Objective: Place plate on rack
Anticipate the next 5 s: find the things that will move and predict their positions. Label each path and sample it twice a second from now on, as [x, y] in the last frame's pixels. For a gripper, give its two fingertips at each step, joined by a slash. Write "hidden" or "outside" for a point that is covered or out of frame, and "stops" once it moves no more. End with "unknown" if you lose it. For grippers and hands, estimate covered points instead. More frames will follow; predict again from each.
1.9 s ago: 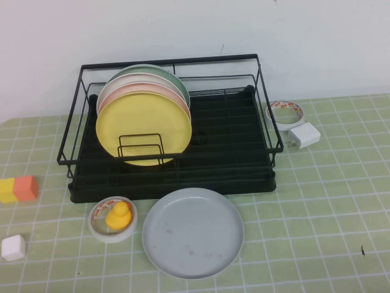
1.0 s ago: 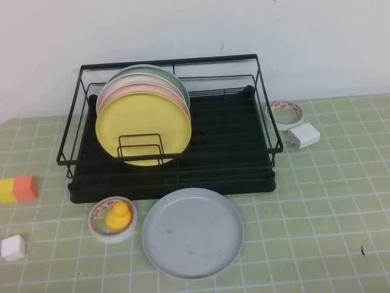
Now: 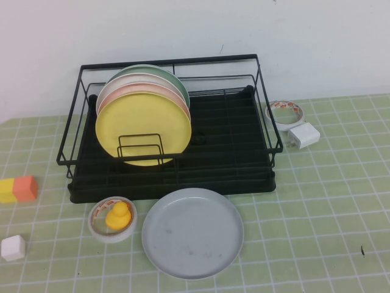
gray plate: [193, 233] [193, 233] [193, 233] [193, 233] [193, 233] [193, 233] [194, 251] [158, 251] [112, 245] [105, 210] [107, 161]
robot's left gripper: outside outside outside [8, 258]/[8, 258] [14, 257]/[14, 257] [18, 256]/[18, 256] [22, 254]/[23, 254] [64, 254]/[76, 250] [81, 251]/[98, 245] [81, 224]/[89, 228] [65, 141]/[72, 150]
robot's right gripper: outside outside outside [330, 245]/[330, 245] [251, 226]/[255, 224] [241, 235]/[255, 231] [235, 236]/[238, 236] [205, 226]/[206, 226] [160, 199]/[161, 199] [143, 182]/[151, 165] [240, 139]/[241, 131]

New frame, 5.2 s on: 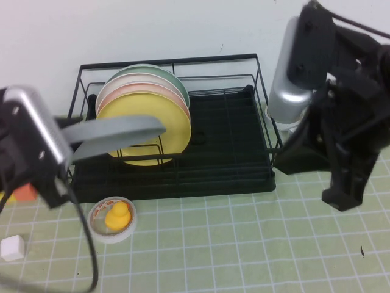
gray plate: [110, 137] [133, 132] [140, 122] [144, 111] [143, 114] [141, 127] [139, 134] stops
robot's left gripper: [83, 117]/[89, 127] [118, 105]/[122, 113] [130, 119]/[132, 127] [129, 84]/[132, 93] [129, 99]/[131, 107] [128, 101]/[138, 126] [94, 50]/[101, 60] outside outside outside outside
robot's right gripper: [282, 166]/[282, 165] [290, 181]/[290, 180] [290, 180]/[290, 180] [293, 179]/[293, 178] [294, 178]/[294, 177] [294, 178]/[294, 178] [318, 176]/[319, 176] outside outside outside outside

